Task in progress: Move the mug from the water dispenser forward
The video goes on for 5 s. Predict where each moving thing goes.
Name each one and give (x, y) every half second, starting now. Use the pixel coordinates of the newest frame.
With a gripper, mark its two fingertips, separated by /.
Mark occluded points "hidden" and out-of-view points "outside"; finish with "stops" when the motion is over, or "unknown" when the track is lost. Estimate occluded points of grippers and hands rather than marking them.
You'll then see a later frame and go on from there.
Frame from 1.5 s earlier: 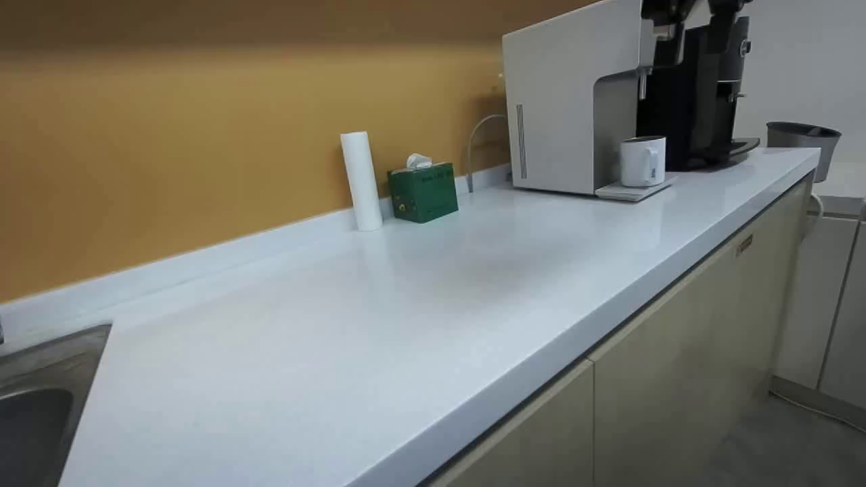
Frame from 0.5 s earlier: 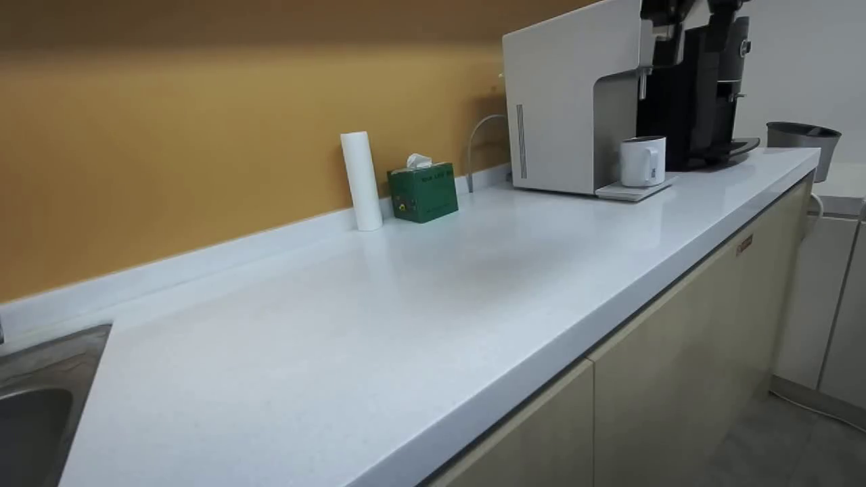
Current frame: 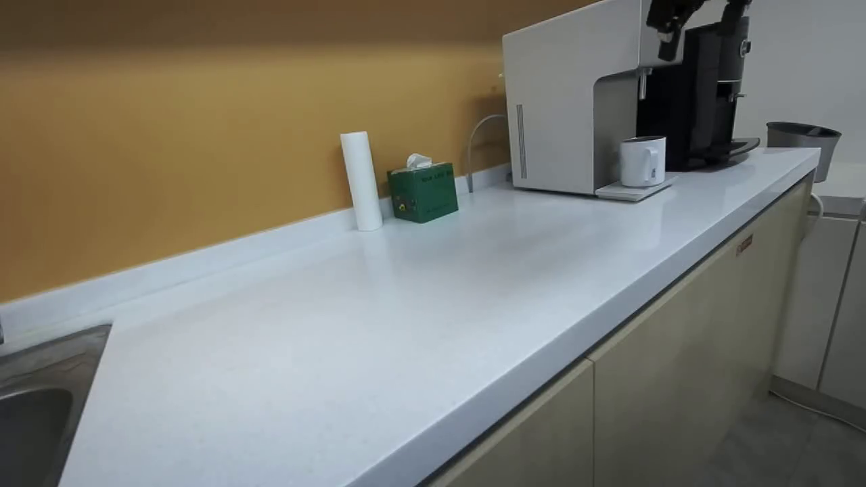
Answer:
black robot gripper: (666, 58)/(724, 35) (660, 65)/(722, 48) (653, 72)/(719, 61) (659, 89)/(723, 76) (655, 101)/(717, 88) (645, 105)/(701, 94) (640, 111)/(694, 103) (637, 125)/(690, 119) (631, 138)/(683, 133) (624, 151)/(675, 148) (623, 157)/(673, 154)

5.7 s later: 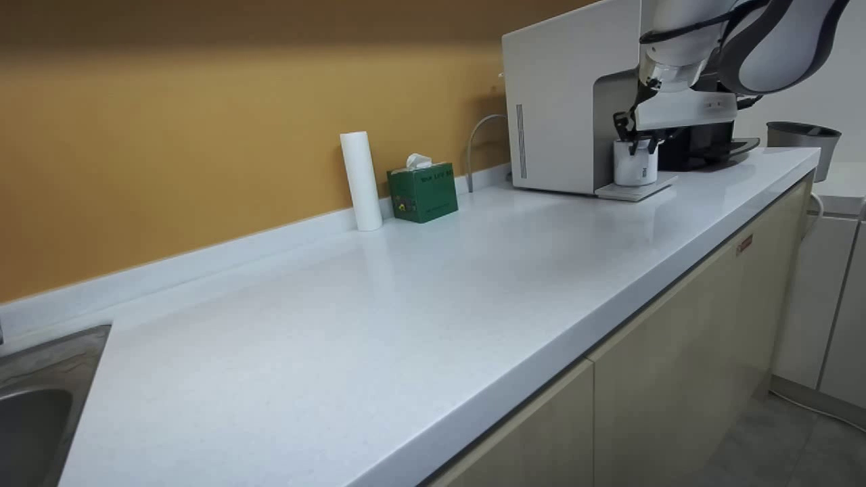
white mug: (636, 162) (640, 162) (644, 161) (669, 146) (686, 154) (691, 167) (691, 176) (691, 181) stops
black robot gripper: (632, 154)/(651, 153) (638, 153)/(653, 151) (643, 152)/(657, 149) (670, 136)/(685, 133) (689, 143)/(705, 140) (695, 155)/(711, 153) (697, 164)/(713, 161) (698, 169)/(714, 167) (697, 174)/(716, 172) (684, 170)/(724, 169) (675, 168)/(731, 168)

